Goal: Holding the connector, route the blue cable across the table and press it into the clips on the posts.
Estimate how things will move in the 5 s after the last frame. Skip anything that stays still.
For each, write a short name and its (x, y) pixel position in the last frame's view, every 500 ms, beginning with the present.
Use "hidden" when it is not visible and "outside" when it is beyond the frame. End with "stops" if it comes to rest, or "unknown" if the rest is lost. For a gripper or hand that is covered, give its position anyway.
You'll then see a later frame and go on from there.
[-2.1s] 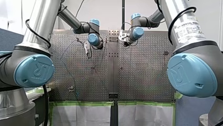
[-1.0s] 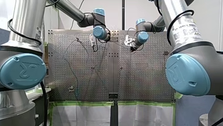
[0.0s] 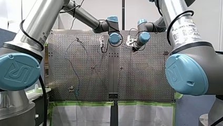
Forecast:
blue cable with connector: (90, 61) (90, 61) (90, 61) (91, 62) (91, 62) (91, 62) (92, 62) (92, 63) (93, 63) (94, 63) (95, 63)
robot's left gripper: (115, 39) (113, 42) (114, 43) (114, 45) (114, 46) (117, 45) (115, 50) (117, 58) (115, 70) stops
robot's right gripper: (133, 49) (133, 50) (134, 50) (134, 50) (134, 50) (133, 55) (134, 55) (133, 57) (132, 61) (134, 67) (136, 66)

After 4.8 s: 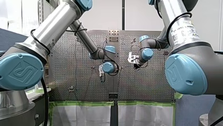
robot's left gripper: (117, 68) (116, 69) (115, 66) (114, 66) (115, 68) (119, 68) (125, 67) (131, 68) (129, 72) (130, 65) (130, 64)
robot's right gripper: (135, 66) (137, 66) (140, 65) (143, 64) stops

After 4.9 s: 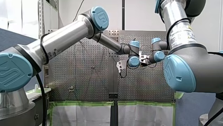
blue cable with connector: (97, 63) (97, 63) (97, 63) (97, 62) (98, 61) (99, 60) stops
robot's left gripper: (130, 63) (130, 68) (131, 66) (131, 64) (130, 54) (130, 47) (130, 45) (132, 43) (129, 42) (126, 47) (129, 47)
robot's right gripper: (141, 64) (142, 64) (142, 64) (143, 60) (143, 51) (144, 41) (143, 39) stops

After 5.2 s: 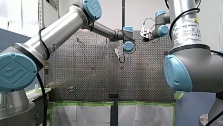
robot's left gripper: (129, 48) (129, 46) (132, 40) (127, 35) (122, 31) (121, 45) (120, 51) (118, 56) (115, 60) (112, 65) (108, 68)

